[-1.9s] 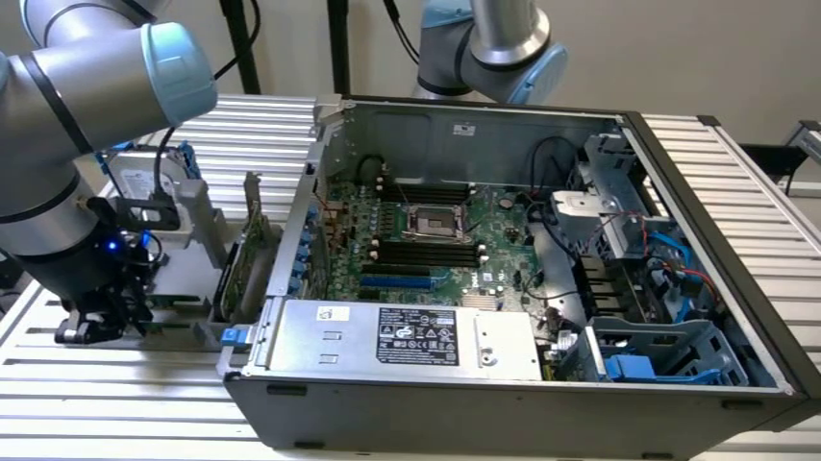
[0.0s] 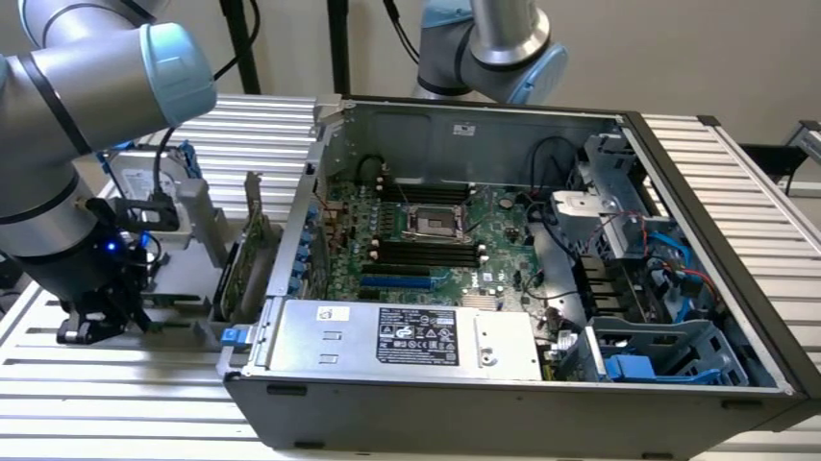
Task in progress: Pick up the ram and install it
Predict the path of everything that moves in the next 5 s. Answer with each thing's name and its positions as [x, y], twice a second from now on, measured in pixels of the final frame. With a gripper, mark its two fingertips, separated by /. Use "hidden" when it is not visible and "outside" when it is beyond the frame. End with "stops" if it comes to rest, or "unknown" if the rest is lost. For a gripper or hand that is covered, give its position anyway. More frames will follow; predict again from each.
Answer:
green RAM stick: [133, 325] [127, 319] [121, 312] [115, 305] [109, 298] [104, 286] [98, 272] [97, 259] [107, 244] [119, 229] [131, 212]
gripper: [139, 326]/[137, 329] [138, 325]/[136, 328] [135, 320]/[133, 323] [127, 310]/[126, 313] [119, 299]/[118, 302] [112, 286]/[110, 289] [106, 273]/[104, 276] [105, 259]/[104, 262] [113, 243]/[112, 246] [125, 227]/[123, 230] [140, 210]/[138, 214]

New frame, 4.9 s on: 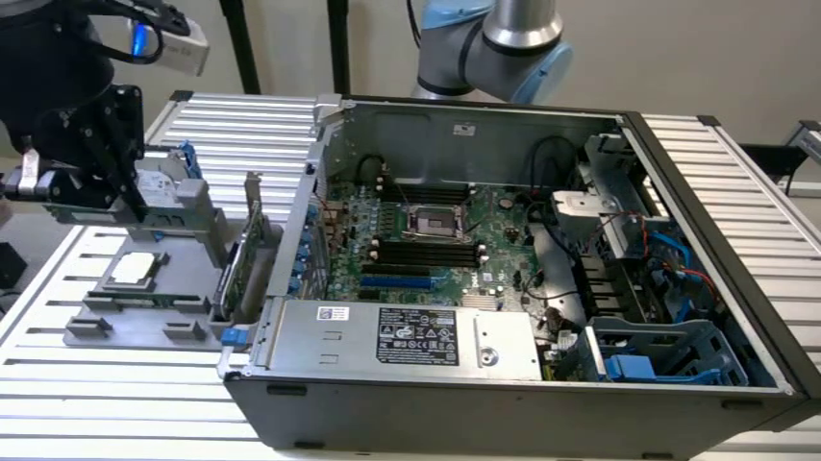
green RAM stick: [128, 215] [144, 200] [166, 192] [192, 190] [221, 190] [250, 190] [279, 191] [305, 191] [333, 192] [360, 191] [387, 190]
gripper: [137, 214]/[135, 217] [155, 198]/[153, 201] [179, 188]/[177, 191] [206, 186]/[205, 189] [234, 186]/[232, 190] [261, 187]/[260, 190] [289, 188]/[288, 191] [316, 189]/[316, 192] [343, 190]/[343, 193] [371, 191]/[370, 194] [395, 188]/[395, 191]

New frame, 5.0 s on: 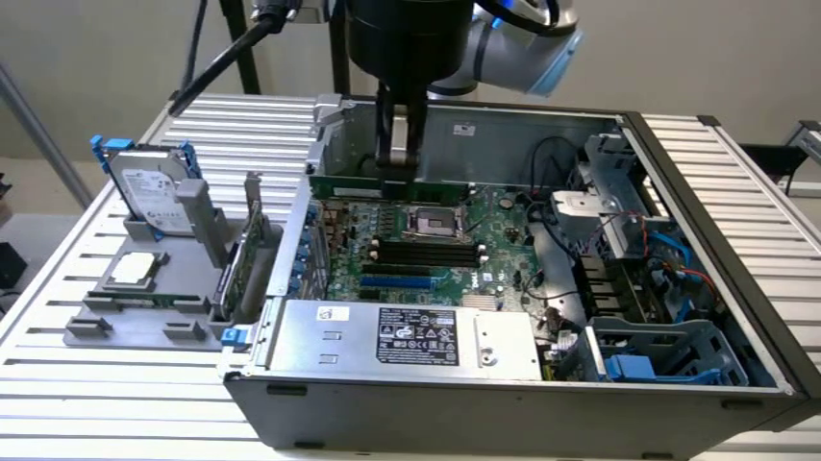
green RAM stick: [387, 190] [400, 182] [413, 175] [426, 168] [434, 164] [440, 161] stops
gripper: [395, 188]/[395, 191] [411, 181]/[411, 184] [423, 172]/[423, 175] [433, 165]/[433, 167] [445, 161]/[445, 163] stops

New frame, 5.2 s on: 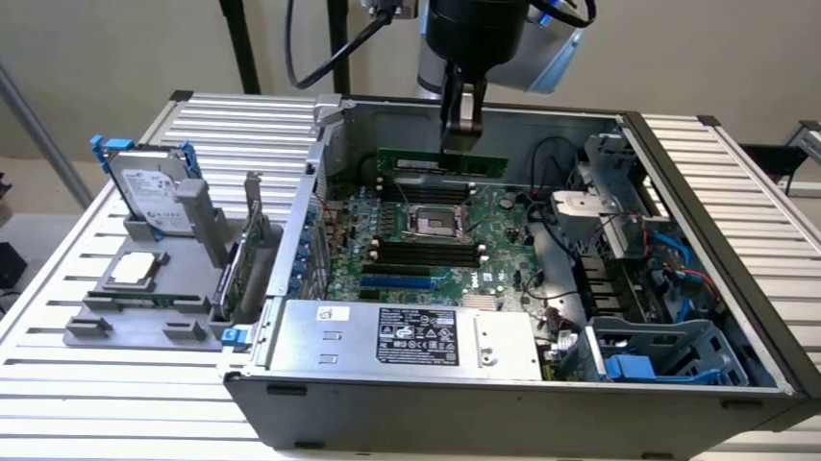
green RAM stick: [441, 163] [438, 168] [436, 172] [435, 177] [433, 182] [433, 188] [434, 193] [435, 200] [435, 205] [435, 211] [435, 217]
gripper: [448, 161]/[448, 163] [444, 164]/[445, 167] [442, 169]/[442, 172] [441, 175]/[441, 177] [440, 181]/[440, 183] [439, 186]/[439, 189] [440, 192]/[440, 195] [440, 198]/[440, 201] [440, 204]/[441, 206] [440, 209]/[440, 211] [440, 214]/[440, 217]

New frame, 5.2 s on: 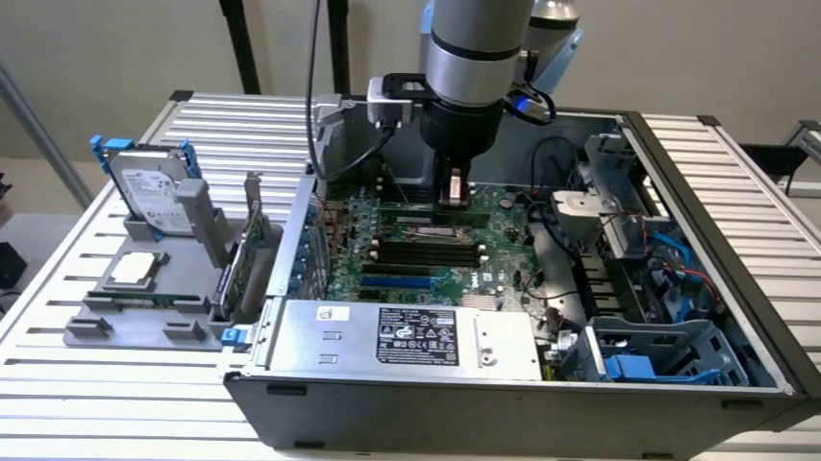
green RAM stick: [435, 219] [433, 225] [432, 231] [432, 234] [431, 238] [431, 241] [430, 245] stops
gripper: [439, 216]/[440, 219] [439, 222]/[439, 225] [438, 228]/[438, 230] [437, 232]/[437, 234] [437, 236]/[437, 238] [436, 239]/[437, 241] [436, 242]/[436, 244] stops

